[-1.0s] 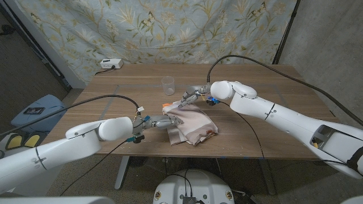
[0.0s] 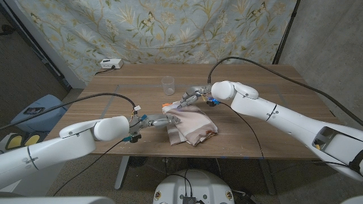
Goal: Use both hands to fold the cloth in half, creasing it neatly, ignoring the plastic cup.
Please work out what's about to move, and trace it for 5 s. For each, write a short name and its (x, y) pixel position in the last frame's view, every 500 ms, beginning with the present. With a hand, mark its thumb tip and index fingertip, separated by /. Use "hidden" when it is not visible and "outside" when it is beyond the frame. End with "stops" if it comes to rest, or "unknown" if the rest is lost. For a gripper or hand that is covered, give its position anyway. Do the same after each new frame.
left robot hand: (175, 122)/(180, 120) (174, 121)/(180, 120) (173, 122)/(179, 120) (171, 121)/(176, 119) (168, 120)/(174, 117) (166, 120)/(173, 117) (166, 120)/(172, 117) (165, 120)/(171, 117) (163, 120)/(170, 116) (163, 119)/(169, 115) (162, 117)/(168, 112)
right robot hand: (178, 108)/(180, 103) (179, 105)/(183, 100) (184, 105)/(187, 100) (189, 106)/(193, 101) (191, 109)/(195, 104) (191, 112)/(196, 107) (192, 116)/(198, 111) (193, 121)/(199, 116) (194, 124)/(199, 120) (193, 125)/(198, 121) (192, 120)/(198, 116)

